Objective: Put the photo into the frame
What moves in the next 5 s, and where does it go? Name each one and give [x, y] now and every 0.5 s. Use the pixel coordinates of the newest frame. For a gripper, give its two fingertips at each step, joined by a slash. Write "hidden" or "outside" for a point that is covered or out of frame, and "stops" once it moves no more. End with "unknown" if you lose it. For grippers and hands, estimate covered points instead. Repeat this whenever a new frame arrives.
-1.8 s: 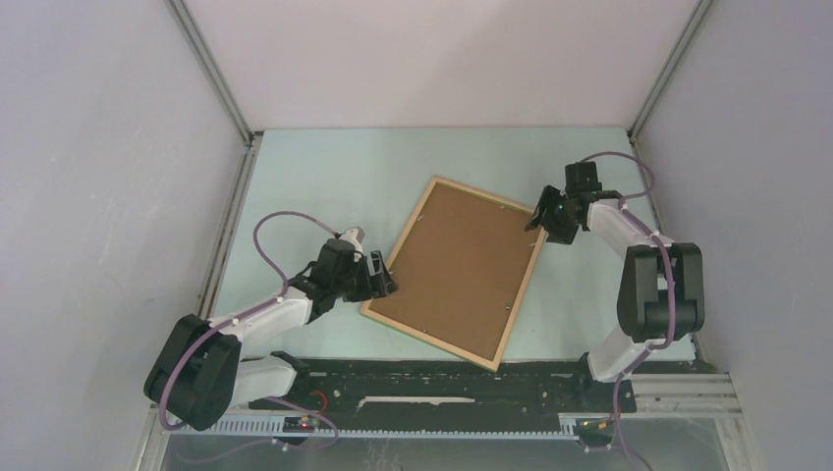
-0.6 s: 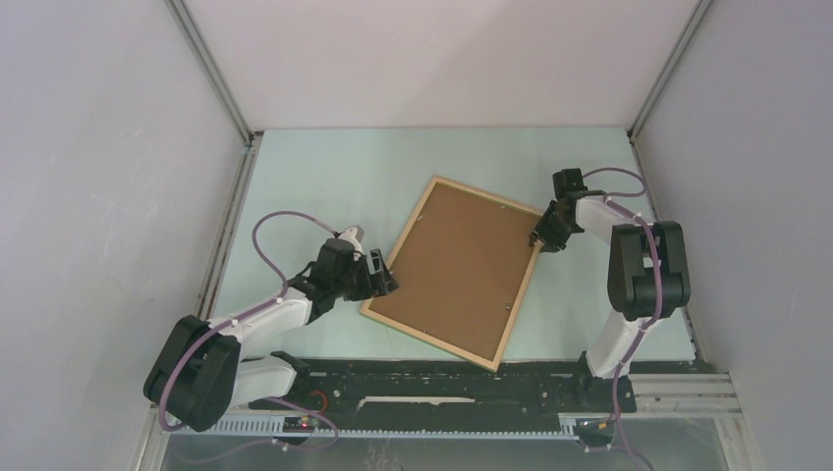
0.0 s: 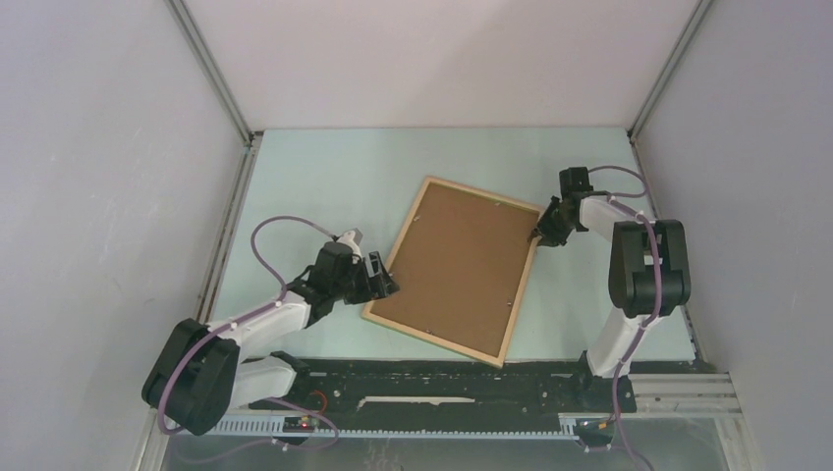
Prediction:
robot's left gripper: [374, 292]/[398, 287] [379, 299]/[401, 293] [383, 295]/[405, 290] [383, 295]/[405, 289] [383, 294]/[405, 289] [383, 294]/[405, 289] [373, 288]/[400, 282] [379, 277]/[405, 277] [384, 282]/[396, 283] [386, 282]/[392, 283] [381, 275]/[385, 275]
robot's right gripper: [531, 239]/[536, 243] [510, 217]/[534, 224] [508, 287]/[533, 290] [511, 291]/[530, 292] [518, 291]/[526, 292] [523, 291]/[523, 291] [510, 281]/[529, 284] [513, 277]/[530, 281] [511, 279]/[526, 283] stops

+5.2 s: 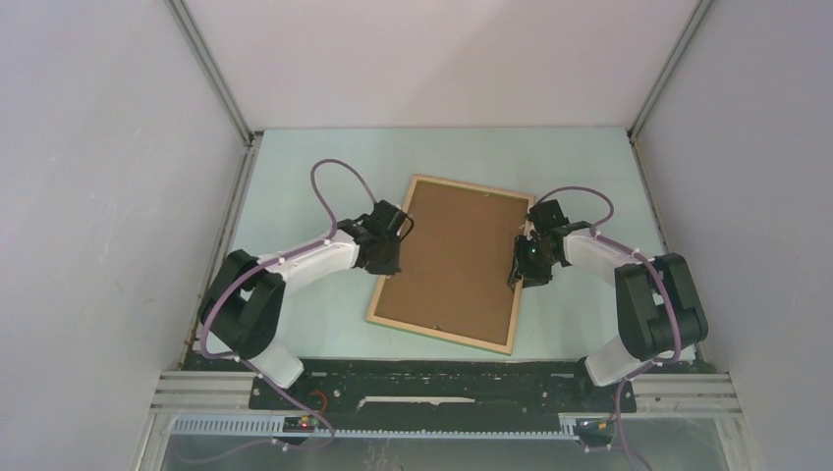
robot's left gripper: [390, 271]/[392, 271] [380, 272]/[400, 274] [380, 272]/[392, 274] [379, 275]/[391, 277] [379, 272]/[393, 274] [378, 266]/[389, 267] [376, 270]/[388, 271] [374, 272]/[386, 274] [369, 271]/[381, 272] [370, 261]/[382, 260] [371, 277]/[383, 278]

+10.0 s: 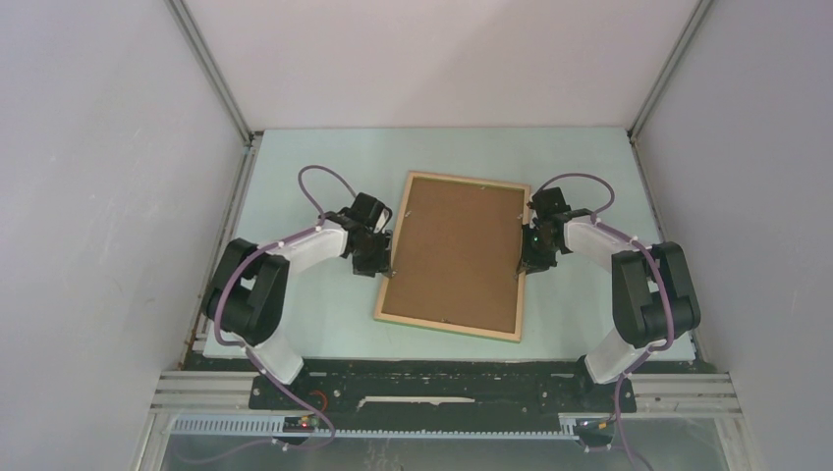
robot's left gripper: [375, 275]/[390, 275] [379, 273]/[390, 273] [370, 265]/[382, 265] [365, 270]/[388, 268] [383, 277]/[407, 272] [380, 272]/[408, 265] [377, 226]/[403, 221] [380, 226]/[398, 224] [378, 226]/[397, 225] [384, 221]/[394, 220] [379, 220]/[389, 218]

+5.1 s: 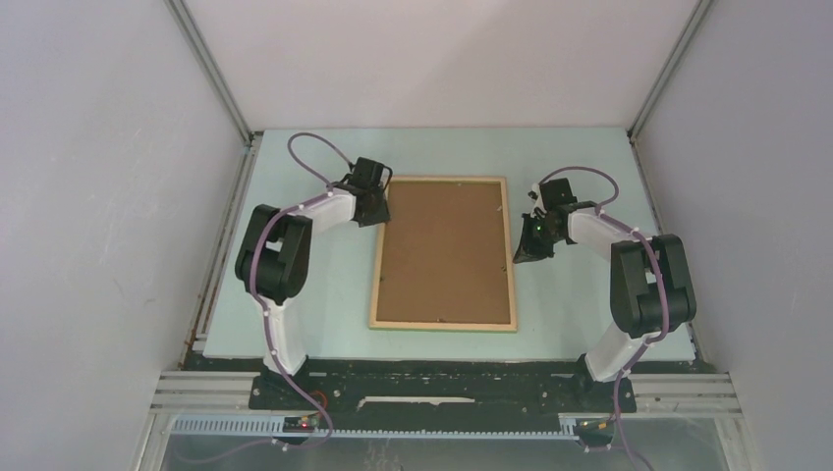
robot's left gripper: [375, 222]/[385, 219] [378, 217]/[391, 214] [373, 224]/[392, 221] [370, 220]/[386, 219] [372, 220]/[385, 217] [374, 221]/[383, 215] [359, 233]/[384, 221] [360, 282]/[382, 275] stops
robot's right gripper: [515, 260]/[515, 260] [507, 258]/[516, 259] [502, 246]/[515, 248] [499, 248]/[512, 249] [507, 247]/[507, 247] stops

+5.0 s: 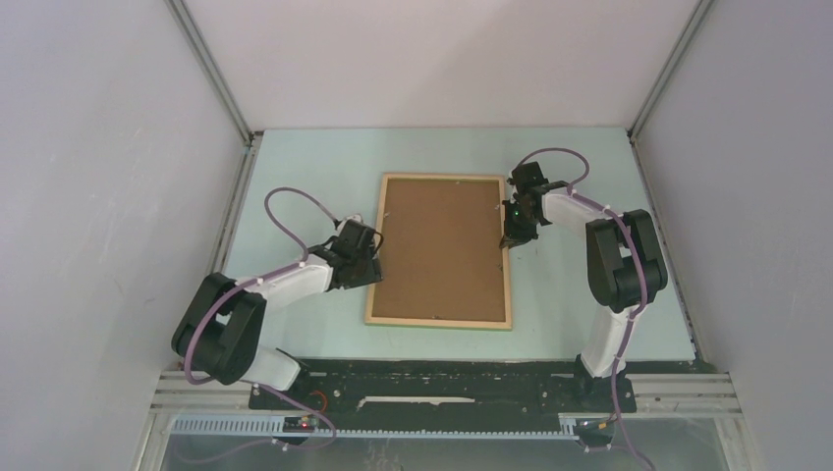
robot's right gripper: [505, 247]/[505, 247] [505, 247]/[505, 247] [504, 246]/[504, 246] [503, 246]/[503, 246] [503, 246]/[503, 246] [501, 247]/[501, 247] [501, 247]/[501, 247] [501, 247]/[501, 247] [499, 246]/[499, 246] [493, 248]/[499, 249] [482, 257]/[502, 257]

